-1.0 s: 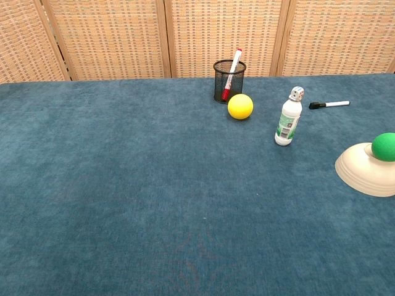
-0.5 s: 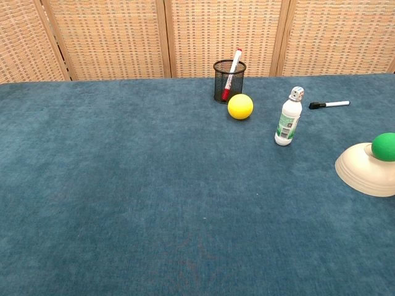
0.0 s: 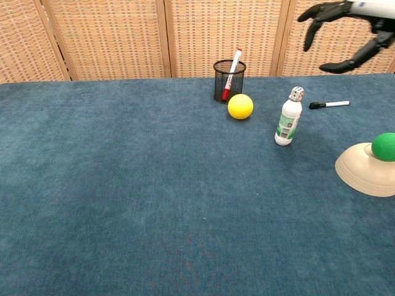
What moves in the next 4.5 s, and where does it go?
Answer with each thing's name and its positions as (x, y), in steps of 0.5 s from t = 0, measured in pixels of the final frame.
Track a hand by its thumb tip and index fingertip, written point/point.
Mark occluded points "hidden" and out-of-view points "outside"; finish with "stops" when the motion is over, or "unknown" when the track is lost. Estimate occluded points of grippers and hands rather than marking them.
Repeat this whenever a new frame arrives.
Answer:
small white die: (297, 92) (297, 92) (297, 92) (297, 92) (296, 92) (296, 89) (297, 78) (277, 41) (253, 73) (244, 114)
black and white robot hand: (320, 67)/(305, 50) (304, 84)/(290, 70) (304, 94)/(289, 80) (300, 96)/(286, 83) (298, 96)/(289, 87) (298, 93)/(291, 87) (299, 81)/(292, 76) (280, 45)/(271, 40) (263, 61)/(240, 42) (298, 60)/(265, 24)

